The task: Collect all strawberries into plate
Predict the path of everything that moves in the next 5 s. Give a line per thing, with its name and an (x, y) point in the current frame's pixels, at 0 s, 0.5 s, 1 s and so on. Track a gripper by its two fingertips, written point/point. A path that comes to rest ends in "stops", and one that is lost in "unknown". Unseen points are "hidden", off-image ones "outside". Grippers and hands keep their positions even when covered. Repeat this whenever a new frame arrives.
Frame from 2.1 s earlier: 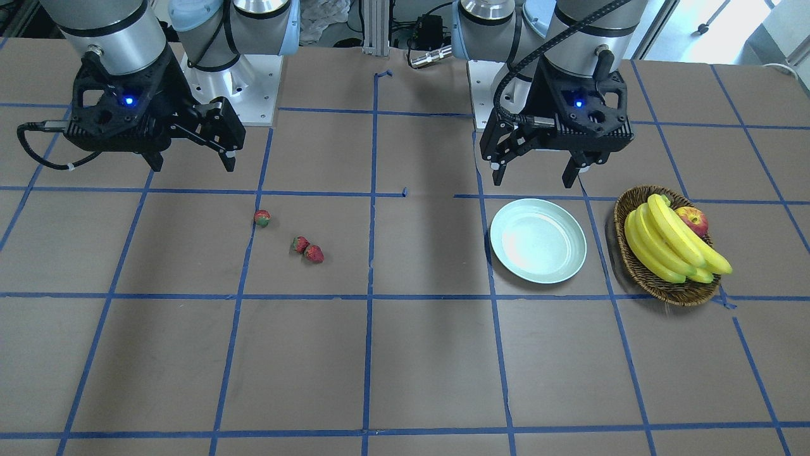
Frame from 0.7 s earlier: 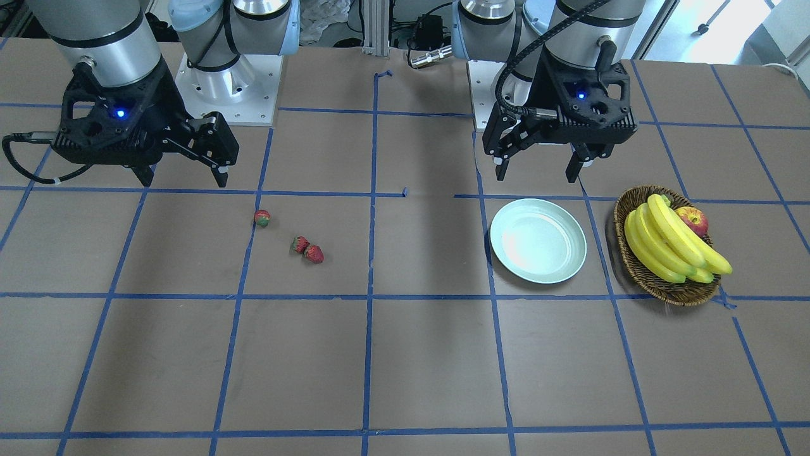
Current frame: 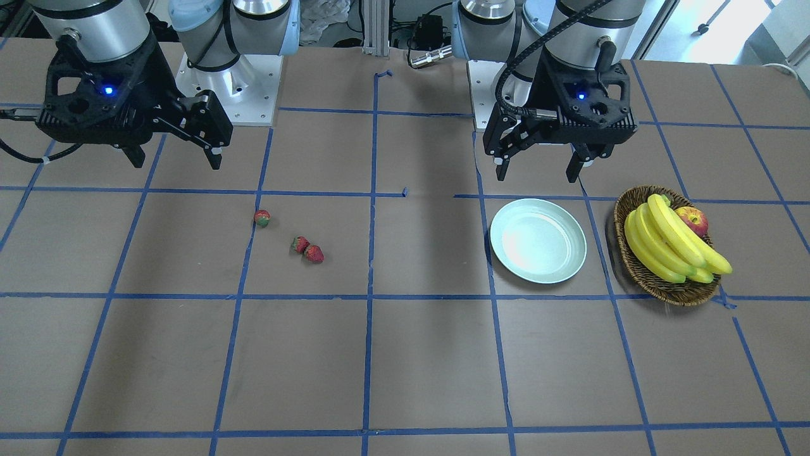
red strawberry: (262, 218) (262, 218) (262, 218) (262, 218) (262, 218) hidden hidden hidden hidden hidden (394, 252)
robot's right gripper: (215, 164)/(145, 162) (221, 179)/(153, 177) (251, 205)/(194, 205) (262, 212)/(211, 211) (273, 213)/(228, 215) (280, 211)/(237, 217) (274, 216)/(247, 220) (270, 230)/(255, 231) (328, 255)/(312, 254) (393, 252)/(379, 250) (405, 250)/(379, 249)

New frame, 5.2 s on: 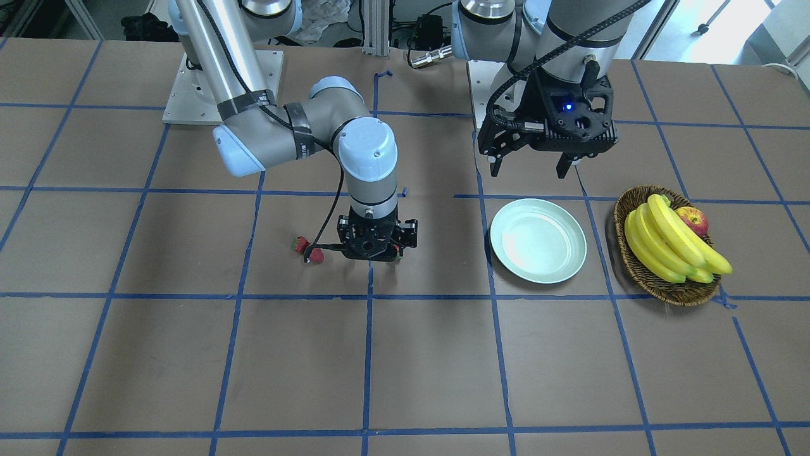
red strawberry: (314, 253) (317, 253) hidden hidden hidden hidden (338, 262) (404, 262) (416, 260) stops
robot's right gripper: (398, 252)/(362, 249) (336, 259)/(291, 256) (322, 254)/(280, 256) (334, 240)/(292, 250) (334, 249)/(299, 258) (325, 253)/(310, 257) (345, 270)/(329, 269) (423, 263)/(407, 261) (435, 259)/(419, 257) (443, 248)/(400, 245) (361, 254)/(316, 249)

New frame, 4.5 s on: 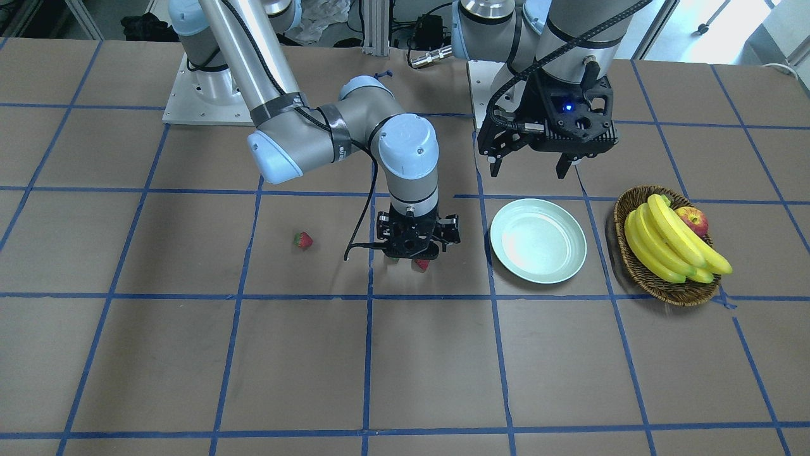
red strawberry: (302, 241) (302, 241) (302, 241) (302, 241) (347, 236) (391, 232) (436, 228) stops
robot's right gripper: (442, 248)/(399, 245) (359, 254)/(314, 249) (318, 239)/(275, 237) (312, 240)/(285, 239) (321, 259)/(305, 257) (400, 248)/(385, 247) (442, 226)/(428, 225) (447, 226)/(422, 225) (375, 230)/(329, 225) (267, 214)/(209, 208) (192, 178)/(120, 180)

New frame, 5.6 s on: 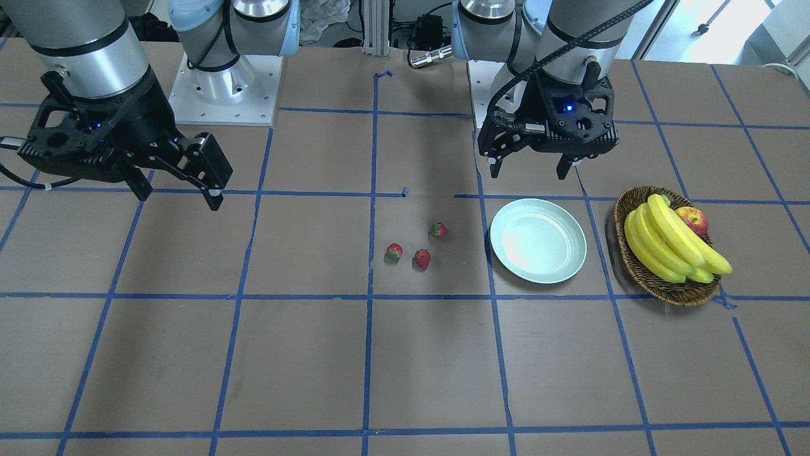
robot's left gripper: (557, 175)/(497, 174) (557, 175)/(497, 174) (557, 175)/(496, 174) (523, 201)/(468, 199) (470, 222)/(425, 219) (457, 228)/(416, 225) (451, 234)/(419, 231) (450, 236)/(435, 235) (497, 236)/(480, 235) (523, 231)/(499, 230) (515, 236)/(472, 239)
robot's right gripper: (219, 203)/(152, 198) (222, 178)/(150, 191) (220, 177)/(149, 181) (223, 177)/(154, 179) stops

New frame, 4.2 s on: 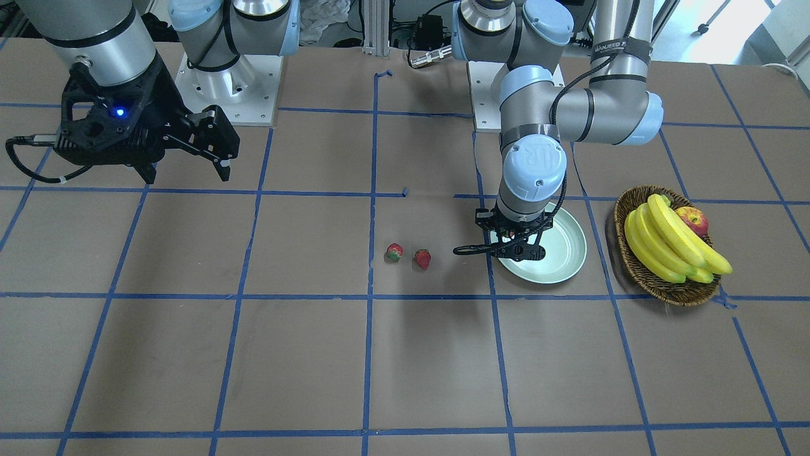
red strawberry: (421, 258) (421, 258) (421, 258) (421, 258) (454, 253) (487, 248) (514, 247) (526, 256) (537, 264) (543, 269) (542, 271)
robot's left gripper: (516, 233)/(499, 232) (530, 231)/(491, 229) (485, 249)/(442, 252) (451, 266)/(411, 268) (439, 260)/(424, 261) (494, 249)/(478, 249) (523, 238)/(507, 238) (522, 235)/(483, 235) (453, 251)/(409, 254) (420, 258)/(381, 259) (405, 262)/(394, 262)

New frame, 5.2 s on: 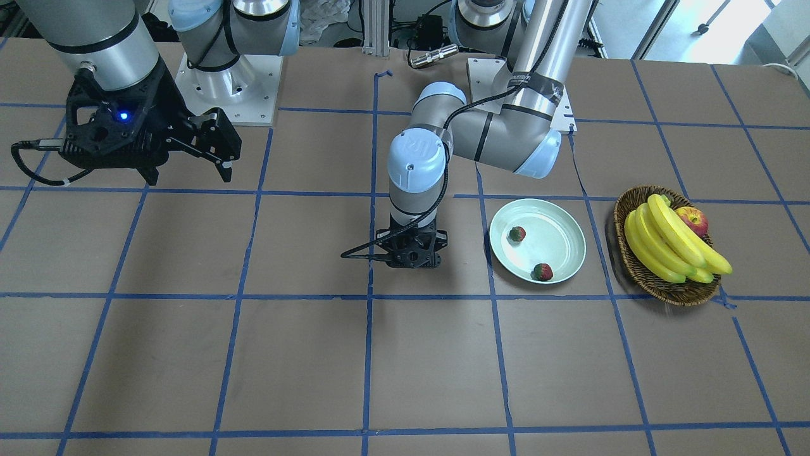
red strawberry: hidden hidden hidden hidden hidden hidden hidden (475, 245) (492, 247) (509, 249) (519, 250)
robot's left gripper: (416, 260)/(409, 260) (485, 251)/(485, 251) (481, 248)/(480, 248) (435, 253)/(406, 255) (420, 248)/(379, 248) (408, 250)/(388, 249) (431, 250)/(412, 250) (508, 236)/(489, 236) (543, 228)/(515, 227) (553, 225)/(504, 221) (569, 184)/(509, 176)

